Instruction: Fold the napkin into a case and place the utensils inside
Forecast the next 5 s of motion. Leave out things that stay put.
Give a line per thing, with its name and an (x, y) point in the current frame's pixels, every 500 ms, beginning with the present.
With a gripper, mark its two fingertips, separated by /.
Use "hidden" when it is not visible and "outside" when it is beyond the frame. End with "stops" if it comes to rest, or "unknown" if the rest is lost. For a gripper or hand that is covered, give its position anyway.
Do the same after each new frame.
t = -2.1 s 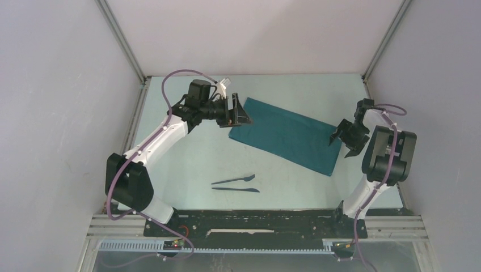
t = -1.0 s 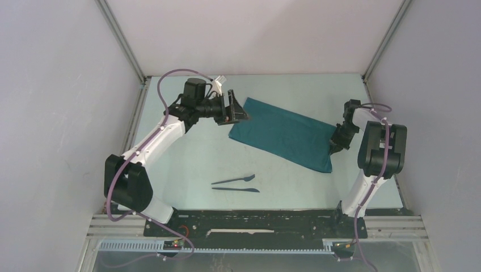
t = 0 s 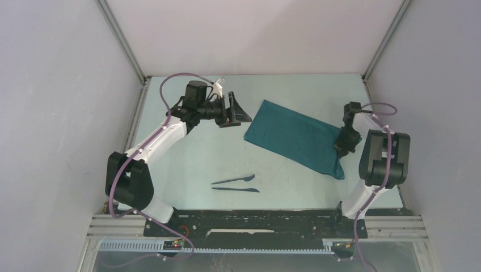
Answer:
teal cloth napkin: (296, 138) (284, 131) (277, 129) stops
robot's left gripper: (241, 124)/(251, 120) (239, 123)/(250, 119) (237, 121)/(247, 116) (236, 120)/(245, 115) (236, 120)/(245, 114) (233, 118)/(243, 113) (239, 131)/(250, 126) (239, 131)/(250, 126) (239, 132)/(250, 126) (237, 130)/(247, 124) (239, 124)/(249, 120)
robot's right gripper: (340, 157)/(340, 157) (295, 131)/(295, 131) (269, 122)/(269, 122) (263, 122)/(263, 122) (261, 122)/(261, 122) (260, 113)/(273, 117) (266, 122)/(277, 129) (260, 113)/(268, 119) (252, 113)/(258, 119) (243, 115)/(250, 124) (279, 125)/(289, 132)

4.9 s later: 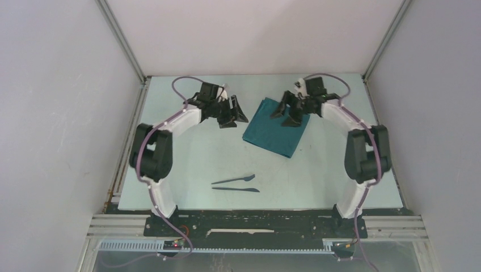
teal cloth napkin: (276, 128) (276, 128) (277, 128) (277, 133) (278, 137) stops
robot's left gripper: (237, 126)/(247, 121) (242, 127)/(253, 124) (247, 135)/(251, 134) (256, 156)/(259, 155) (245, 131)/(254, 127) (247, 117)/(259, 117) (249, 120)/(257, 120) (252, 123)/(253, 123) (246, 124)/(247, 124) stops
robot's right gripper: (271, 118)/(281, 125) (291, 145)/(301, 153) (292, 142)/(302, 150) (296, 142)/(307, 149) (285, 131)/(295, 137) (279, 136)/(290, 141) (283, 141)/(294, 147) (284, 141)/(295, 147) (290, 141)/(300, 148) (293, 141)/(303, 148) (297, 141)/(306, 149)

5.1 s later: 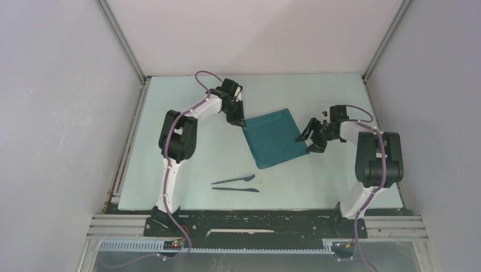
robot's left gripper: (244, 126)/(245, 126) (239, 126)/(244, 125) (240, 118)/(249, 116) (243, 119)/(249, 118) (240, 121)/(248, 120) (245, 123)/(246, 122) (244, 128)/(244, 128) (242, 127)/(244, 126) (237, 125)/(243, 124) (251, 119)/(252, 119) (244, 126)/(244, 126)
robot's right gripper: (297, 141)/(306, 149) (275, 142)/(287, 146) (266, 142)/(276, 147) (256, 148)/(267, 152) (255, 148)/(265, 152) (255, 149)/(265, 153) (253, 150)/(263, 154) (248, 153)/(258, 157) (249, 152)/(258, 156) (247, 149)/(256, 154) (250, 157)/(259, 162)

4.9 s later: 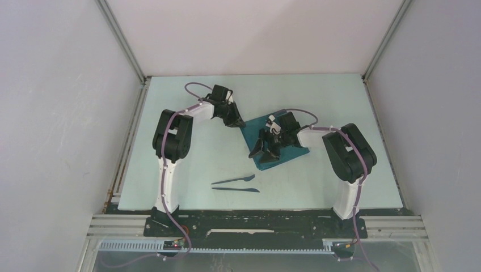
robot's left gripper: (244, 126)/(244, 126) (240, 126)/(244, 124) (243, 121)/(248, 119) (240, 128)/(244, 126) (239, 134)/(243, 132) (242, 130)/(248, 127) (239, 136)/(243, 134) (239, 136)/(242, 134) (238, 135)/(242, 133) (231, 129)/(240, 125) (231, 132)/(240, 130)
robot's right gripper: (250, 156)/(258, 161) (258, 151)/(267, 156) (288, 135)/(296, 143) (294, 139)/(302, 148) (300, 134)/(307, 143) (270, 115)/(278, 123) (258, 111)/(263, 120) (263, 103)/(267, 113) (274, 94)/(277, 105) (285, 115)/(295, 123) (282, 151)/(293, 159)

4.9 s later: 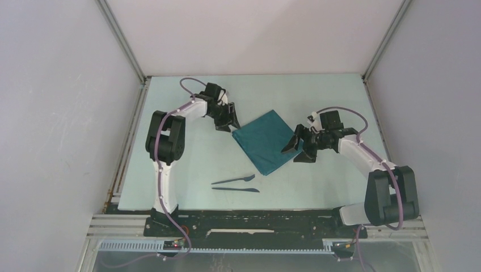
teal cloth napkin: (270, 143) (275, 145) (295, 152) stops
robot's left gripper: (230, 131)/(239, 128) (238, 142)/(240, 141) (270, 164)/(272, 162) (267, 174)/(272, 166) (267, 159)/(274, 155) (267, 174)/(274, 171) (275, 175)/(276, 174) (271, 179)/(277, 176) (283, 165)/(284, 165) (276, 177)/(276, 177) (277, 179)/(277, 179)
robot's right gripper: (282, 152)/(293, 160) (284, 151)/(294, 158) (313, 147)/(324, 159) (321, 131)/(331, 142) (307, 119)/(318, 128) (313, 132)/(327, 141) (308, 137)/(323, 145) (305, 140)/(320, 148) (323, 150)/(334, 162) (326, 160)/(334, 170) (325, 162)/(332, 172)

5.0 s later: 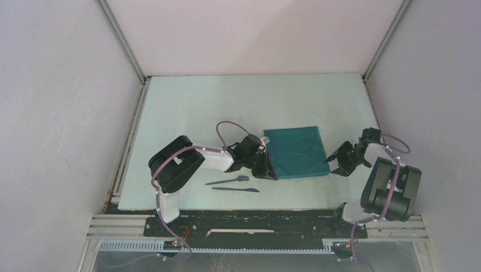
robot's left gripper: (277, 179)/(277, 179) (277, 178)/(277, 178) (277, 179)/(277, 179) (277, 179)/(277, 179) (277, 179)/(277, 179) (277, 179)/(277, 179) (276, 179)/(277, 179) (277, 179)/(278, 179) (277, 178)/(278, 178) (273, 176)/(276, 175) (261, 177)/(262, 176)
robot's right gripper: (325, 162)/(332, 171) (324, 161)/(330, 169) (323, 162)/(328, 168) (324, 166)/(324, 166) (321, 167)/(323, 169) (327, 167)/(328, 168) (326, 166)/(326, 166) (300, 152)/(300, 152) (274, 139)/(274, 139) (271, 136)/(271, 136) (269, 132)/(269, 132)

